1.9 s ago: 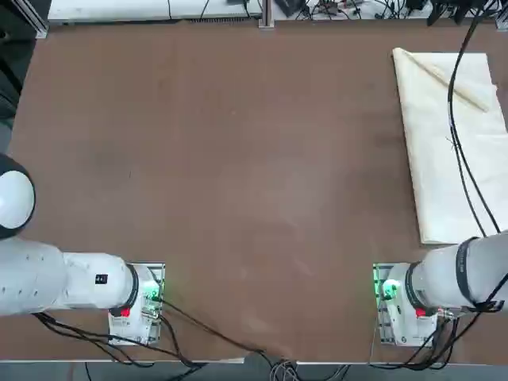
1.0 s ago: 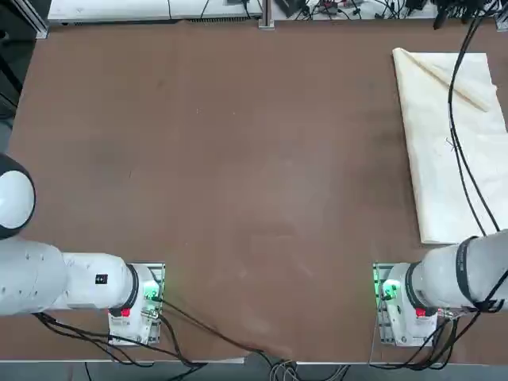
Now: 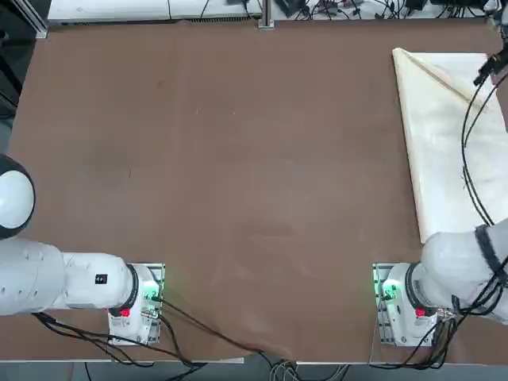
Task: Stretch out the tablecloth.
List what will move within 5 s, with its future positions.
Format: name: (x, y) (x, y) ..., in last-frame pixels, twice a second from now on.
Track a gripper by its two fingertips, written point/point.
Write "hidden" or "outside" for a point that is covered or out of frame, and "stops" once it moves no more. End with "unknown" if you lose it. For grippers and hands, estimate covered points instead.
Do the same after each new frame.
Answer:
right gripper: (475, 83)/(488, 75) (482, 83)/(485, 91) (489, 83)/(481, 106) (486, 80)/(480, 105) (484, 78)/(479, 103) (482, 78)/(477, 103) (481, 80)/(477, 104) (484, 85)/(480, 109) (483, 89)/(480, 109) (480, 95)/(479, 107) (478, 100)/(478, 105)

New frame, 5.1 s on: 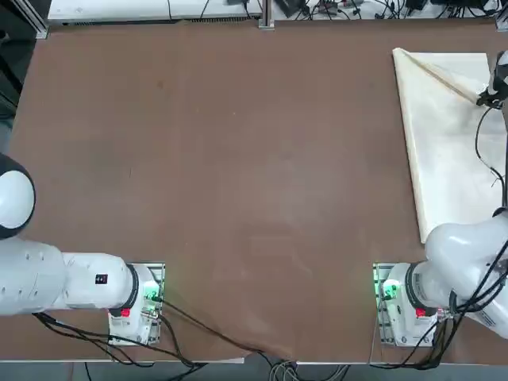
cream tablecloth: (457, 149) (457, 149) (456, 149) (455, 148) (453, 148) (451, 147) (448, 146) (443, 145) (437, 145) (433, 146) (431, 147)
right gripper: (478, 101)/(478, 104) (470, 105)/(470, 108) (450, 104)/(452, 108) (423, 97)/(425, 100) (402, 90)/(404, 93) (385, 85)/(386, 88) (368, 80)/(369, 83) (357, 66)/(358, 69) (346, 55)/(348, 58) (341, 57)/(343, 60) (339, 57)/(340, 61)

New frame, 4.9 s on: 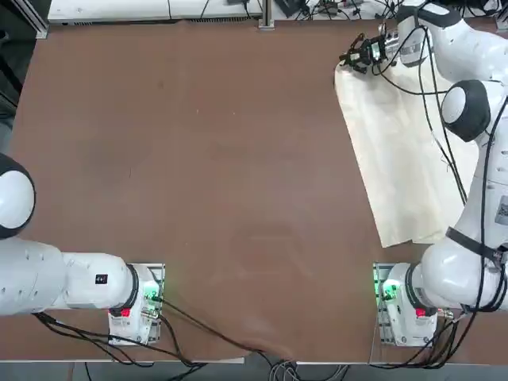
cream tablecloth: (432, 147) (428, 146) (423, 146) (419, 146) (416, 146) (414, 146) (410, 146) (406, 147) stops
right gripper: (340, 57)/(341, 61) (335, 56)/(336, 60) (328, 54)/(329, 59) (321, 53)/(322, 59) (318, 54)/(319, 59) (317, 53)/(317, 59) (314, 51)/(315, 57) (311, 46)/(312, 56) (311, 39)/(311, 56) (311, 32)/(311, 56) (324, 19)/(331, 42)

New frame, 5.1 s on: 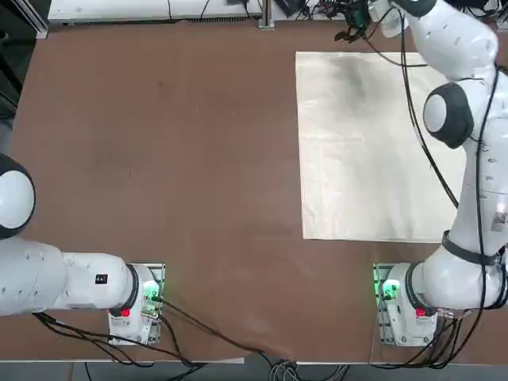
right gripper: (327, 16)/(336, 38) (363, 30)/(378, 45) (367, 79)/(384, 87) (371, 99)/(378, 102) (367, 102)/(372, 104) (356, 102)/(362, 104) (342, 100)/(348, 102) (328, 98)/(334, 102) (327, 77)/(334, 80) (345, 40)/(362, 45) outside

